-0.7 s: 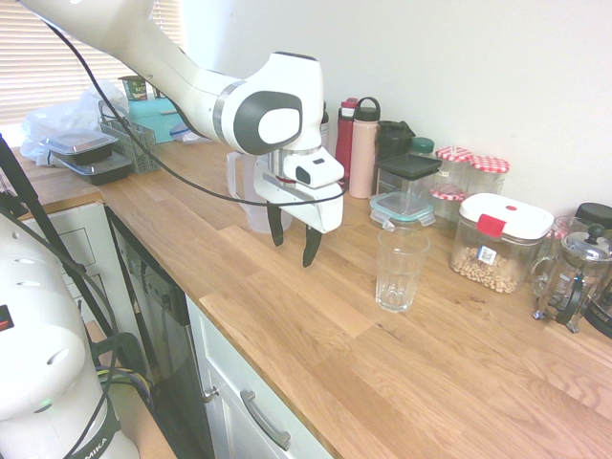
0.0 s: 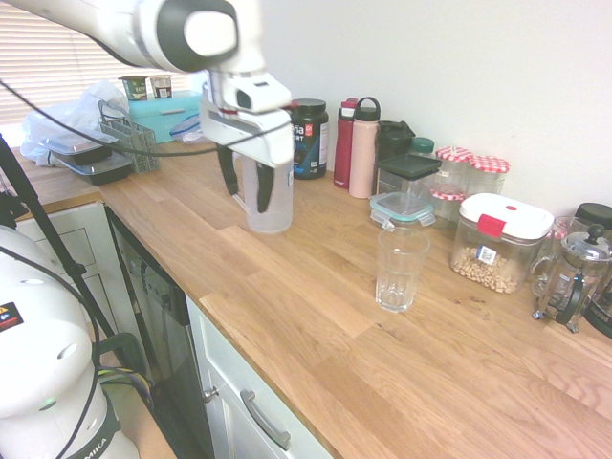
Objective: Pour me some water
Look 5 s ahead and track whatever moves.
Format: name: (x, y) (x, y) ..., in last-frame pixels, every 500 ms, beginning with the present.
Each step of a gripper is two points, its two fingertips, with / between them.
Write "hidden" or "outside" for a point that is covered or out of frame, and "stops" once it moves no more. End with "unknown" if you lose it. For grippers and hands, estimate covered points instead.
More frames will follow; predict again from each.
translucent pitcher with blue lid: (265, 182) (265, 182) (265, 182) (265, 182) (262, 179) (254, 173) (255, 176) (269, 193) (282, 209) (325, 226) (387, 244)
gripper: (269, 209)/(241, 194) (198, 168)/(175, 155) (234, 175)/(213, 164) (244, 178)/(227, 169) (240, 174)/(232, 170) (234, 172)/(233, 171) (215, 128)/(213, 128) (189, 126)/(186, 125) (229, 179)/(226, 177) (344, 223)/(338, 221) (413, 212)/(408, 212)

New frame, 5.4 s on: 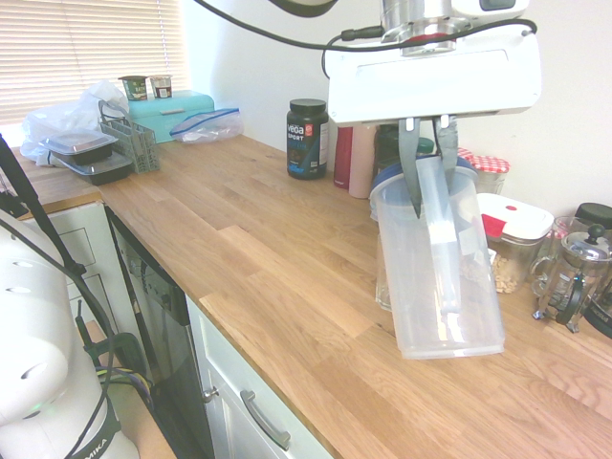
translucent pitcher with blue lid: (436, 257) (428, 251) (420, 244) (396, 237) (340, 229) (279, 213) (244, 178) (251, 171) (257, 175) (259, 181) (263, 181)
gripper: (434, 205)/(429, 205) (433, 193)/(428, 194) (421, 199)/(416, 200) (399, 195)/(394, 195) (370, 219)/(365, 218) (250, 214)/(245, 213) (223, 162)/(221, 161) (210, 148)/(209, 147) (227, 159)/(226, 158) (234, 169)/(233, 167) (235, 185)/(234, 183)

